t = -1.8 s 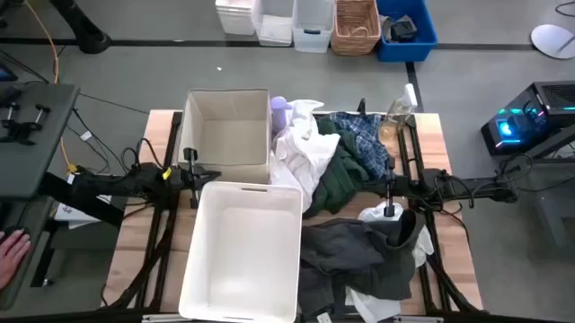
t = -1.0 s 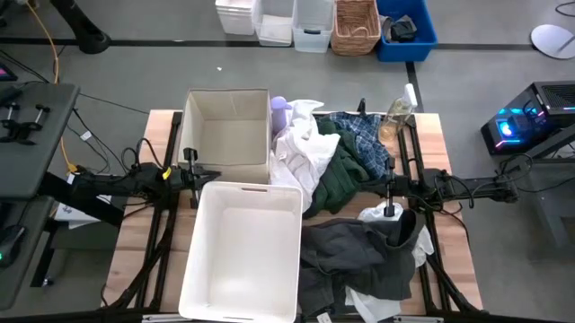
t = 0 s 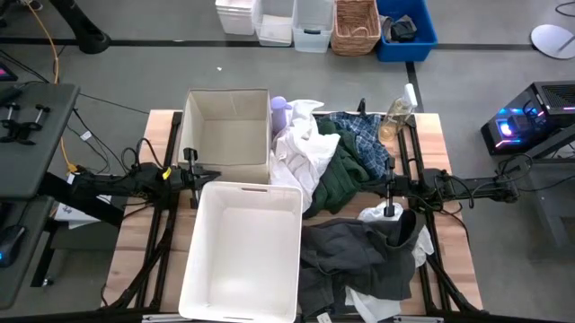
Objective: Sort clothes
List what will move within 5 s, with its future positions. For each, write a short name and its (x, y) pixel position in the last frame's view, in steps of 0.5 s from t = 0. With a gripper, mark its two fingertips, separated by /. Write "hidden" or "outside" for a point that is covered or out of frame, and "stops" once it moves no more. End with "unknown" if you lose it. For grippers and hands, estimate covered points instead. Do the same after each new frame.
dark green garment: (337, 169) (337, 169) (337, 169) (337, 169) (337, 169) (337, 169) (337, 170) (337, 170) (339, 168) (349, 147) (361, 86)
robot's left gripper: (220, 174)/(220, 174) (220, 174)/(220, 174) (197, 158)/(197, 158) (191, 100)/(191, 100) (175, 96)/(175, 96) (187, 94)/(188, 95) (211, 106)/(216, 110) (212, 121)/(218, 126) (212, 121)/(218, 126) (209, 109)/(216, 115) (200, 78)/(208, 86)
robot's right gripper: (361, 185)/(361, 185) (361, 185)/(361, 185) (361, 185)/(361, 185) (361, 185)/(361, 185) (383, 157)/(383, 157) (362, 136)/(362, 136) (347, 151)/(352, 145) (340, 171)/(349, 162) (339, 177)/(340, 176) (372, 110)/(372, 110) (326, 37)/(326, 36)

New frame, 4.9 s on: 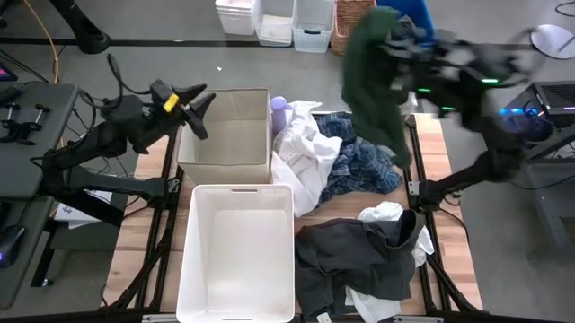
dark green garment: (373, 83) (313, 99) (253, 115) (241, 133) (240, 140) stops
white collared shirt: (301, 157) (301, 157) (301, 157) (301, 157) (301, 157) (301, 157) (298, 157) (290, 166) (269, 210) (248, 255) (259, 270)
robot's left gripper: (205, 84)/(213, 92) (162, 56)/(168, 63) (148, 58)/(154, 65) (159, 63)/(166, 70) (189, 81)/(196, 87) (214, 97)/(220, 104) (194, 97)/(200, 104) (187, 94)/(193, 101) (194, 96)/(197, 101) (197, 98)/(200, 102) (201, 108)/(205, 114)
robot's right gripper: (356, 39)/(356, 38) (277, 20)/(277, 19) (241, 69)/(242, 69) (236, 131)/(241, 122) (288, 139)/(296, 121) (306, 162)/(316, 148) (306, 167)/(314, 159) (310, 101)/(310, 101) (299, 184)/(299, 184) (206, 202)/(206, 202) (264, 215)/(264, 215)

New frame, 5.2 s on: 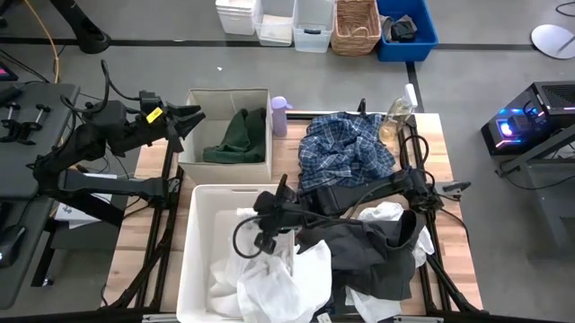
white collared shirt: (267, 273) (263, 268) (263, 268) (262, 268) (253, 259) (246, 261) stops
dark gray garment: (354, 260) (354, 260) (354, 260) (354, 260) (354, 260) (354, 260) (354, 260) (354, 260) (354, 259) (352, 255) (294, 143)
robot's left gripper: (201, 108)/(205, 114) (201, 108)/(205, 114) (201, 108)/(205, 115) (201, 108)/(205, 115) (201, 110)/(205, 116) (201, 111)/(205, 117) (203, 115)/(208, 122) (222, 134)/(225, 141) (227, 147)/(226, 155) (174, 107)/(163, 117) (161, 102)/(150, 113)
robot's right gripper: (255, 223)/(257, 217) (291, 260)/(295, 238) (313, 309)/(317, 288) (302, 292)/(302, 290) (249, 236)/(249, 236) (237, 237)/(239, 229) (289, 235)/(295, 216) (344, 267)/(350, 249) (352, 254)/(358, 239) (343, 224)/(343, 224) (308, 84)/(309, 84)

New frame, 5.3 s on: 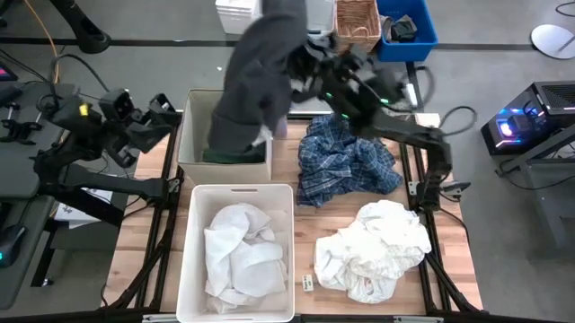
dark gray garment: (260, 76) (223, 117) (227, 120) (226, 119) (228, 118) stops
blue plaid shirt: (346, 159) (346, 159) (346, 159) (346, 159) (346, 159) (346, 159) (346, 159) (334, 164) (302, 147) (256, 111) (227, 121)
robot's left gripper: (183, 118)/(175, 128) (158, 120)/(148, 130) (164, 114)/(158, 122) (171, 117)/(167, 125) (199, 127)/(198, 134) (248, 160)/(246, 167) (246, 137)/(244, 143) (217, 110)/(212, 118) (172, 97)/(164, 107) (136, 89)/(126, 101) (137, 89)/(127, 102)
robot's right gripper: (289, 27)/(289, 27) (215, 105)/(215, 105) (242, 139)/(243, 139) (240, 137)/(251, 126) (311, 151)/(326, 138) (328, 166)/(338, 153) (333, 175)/(337, 161) (338, 185)/(339, 183) (301, 128)/(302, 127) (254, 73)/(254, 70) (220, 99)/(221, 98)

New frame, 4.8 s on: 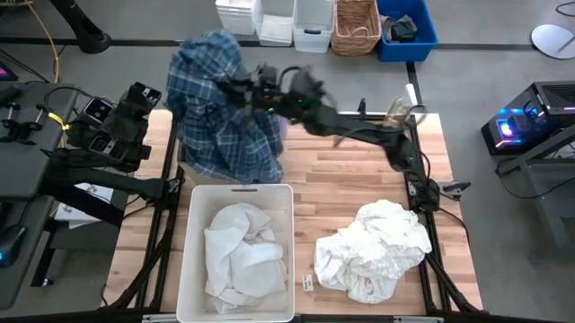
dark gray garment: (228, 118) (235, 114) (253, 120) (264, 126) (262, 127) (259, 127) (256, 126) stops
blue plaid shirt: (221, 112) (236, 133) (263, 153) (276, 160) (270, 160) (263, 158) (255, 156) (251, 154) stops
beige fabric bin: (225, 136) (234, 138) (254, 142) (265, 145) (261, 145) (255, 146) (249, 146) stops
purple bottle: (279, 117) (288, 117) (307, 118) (319, 120) stops
robot's left gripper: (136, 89)/(126, 101) (149, 90)/(140, 102) (157, 90)/(149, 101) (156, 88)/(148, 99) (155, 87)/(147, 98) (157, 88)/(150, 99) (158, 89)/(152, 100) (163, 89)/(157, 100) (165, 83)/(159, 92) (167, 81)/(162, 89) (167, 81)/(162, 89)
robot's right gripper: (220, 78)/(221, 76) (234, 150)/(235, 149) (266, 175)/(275, 165) (277, 182)/(285, 171) (280, 190)/(288, 182) (250, 156)/(257, 146) (271, 143)/(276, 129) (317, 181)/(319, 165) (305, 188)/(308, 179) (301, 181)/(302, 178) (288, 186)/(287, 183)

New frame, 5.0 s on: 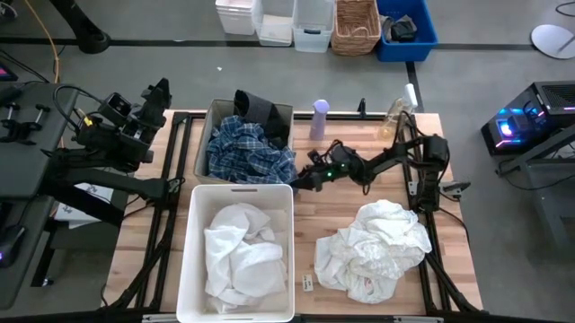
robot's left gripper: (167, 81)/(162, 89) (163, 80)/(158, 88) (162, 80)/(157, 89) (169, 83)/(165, 92) (163, 83)/(159, 91) (164, 86)/(161, 94) (235, 134)/(238, 143) (251, 145)/(252, 161) (252, 152)/(254, 167) (256, 163)/(257, 175) (246, 154)/(246, 166)
robot's right gripper: (288, 186)/(287, 183) (292, 171)/(291, 171) (248, 133)/(248, 132) (256, 146)/(262, 132) (239, 138)/(246, 123) (257, 91)/(273, 86) (272, 102)/(282, 89) (324, 182)/(330, 163) (371, 246)/(378, 230) (377, 252)/(385, 237) (379, 244)/(380, 242)

